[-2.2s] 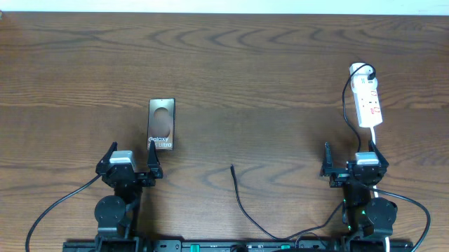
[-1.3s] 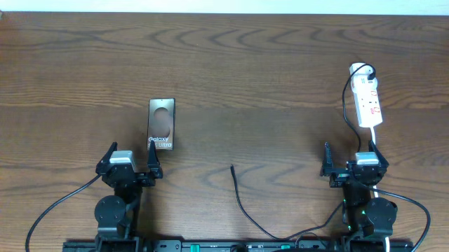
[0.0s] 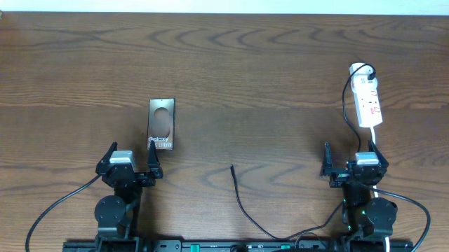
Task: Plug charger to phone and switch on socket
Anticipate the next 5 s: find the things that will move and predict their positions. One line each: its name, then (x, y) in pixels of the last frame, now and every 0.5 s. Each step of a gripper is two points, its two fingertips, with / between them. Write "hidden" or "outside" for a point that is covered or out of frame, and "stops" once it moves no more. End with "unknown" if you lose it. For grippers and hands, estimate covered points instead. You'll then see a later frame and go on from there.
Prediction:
robot's left gripper: (118, 143)/(153, 143) (118, 143)/(153, 143) (118, 143)/(153, 143) (118, 143)/(153, 143) (118, 143)/(153, 143) (118, 143)/(153, 143) (118, 143)/(153, 142) (116, 136)/(152, 136) (113, 83)/(150, 82) (152, 104)/(167, 102) (148, 111)/(178, 108)

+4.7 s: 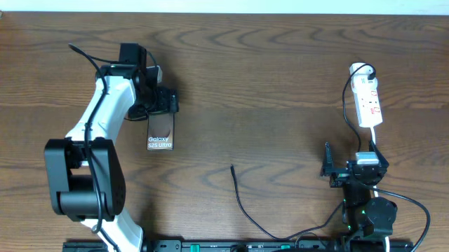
robot's left gripper: (149, 111)/(178, 108) (144, 113)/(174, 109) (142, 117)/(172, 114) (142, 121)/(172, 119) (150, 121)/(181, 123) (147, 118)/(177, 119) (148, 121)/(178, 122) (148, 122)/(178, 124) (148, 124)/(178, 126) (149, 126)/(179, 127) (150, 128)/(180, 129)

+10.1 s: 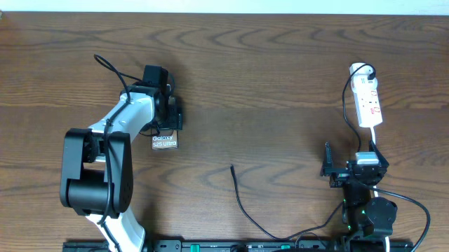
Galaxy smartphone: (164, 123) (164, 125) (168, 111) (171, 95) (175, 80) (178, 67) stops
robot's left gripper: (153, 125)/(177, 124) (153, 126)/(176, 126) (158, 112)/(183, 112) (198, 98)/(215, 91) (191, 79)/(192, 54) (182, 79)/(176, 50) (182, 79)/(176, 50) (182, 79)/(176, 50) (182, 79)/(176, 50) (182, 79)/(176, 50) (173, 82)/(176, 59)

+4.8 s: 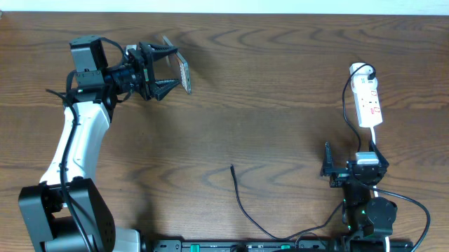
Galaxy smartphone: (177, 65) (174, 72) (170, 79) (172, 72) (171, 66) (184, 65) (210, 68) (225, 71) (232, 74) (240, 77) (244, 76)
robot's left gripper: (178, 76)/(176, 50) (167, 90)/(174, 67) (166, 89)/(174, 68) (168, 80)/(174, 58) (169, 75)/(174, 52) (182, 75)/(187, 52) (207, 77)/(216, 55) (223, 83)/(235, 62) (225, 84)/(234, 61) (234, 89)/(245, 66) (233, 90)/(245, 64)
robot's right gripper: (327, 144)/(367, 142) (327, 144)/(367, 142) (327, 144)/(367, 142) (316, 142)/(355, 133) (292, 105)/(317, 83) (236, 97)/(245, 74) (236, 94)/(246, 79) (234, 92)/(248, 81) (229, 87)/(245, 79) (235, 83)/(240, 81) (240, 82)/(240, 81)

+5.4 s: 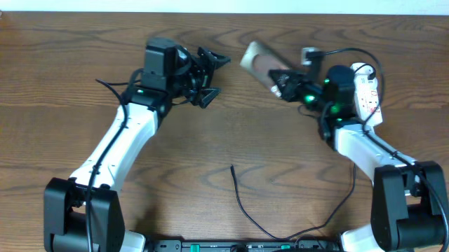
Galaxy smartphone: (267, 68) (257, 66) (224, 69) (220, 72) (196, 69) (166, 64) (139, 76) stops
robot's left gripper: (220, 87)/(229, 59) (202, 71)/(209, 46) (207, 69)/(214, 42) (211, 59)/(214, 46) (212, 53)/(212, 52) (165, 44)/(165, 43) (139, 54)/(139, 53) stops
robot's right gripper: (273, 71)/(273, 71) (258, 71)/(258, 72) (224, 71)/(224, 71) (220, 71)/(220, 72) (219, 69)/(218, 75) (232, 58)/(229, 79) (212, 121)/(230, 131) (212, 166)/(236, 168) (218, 179)/(246, 175) (225, 178)/(249, 176) (223, 178)/(246, 175)

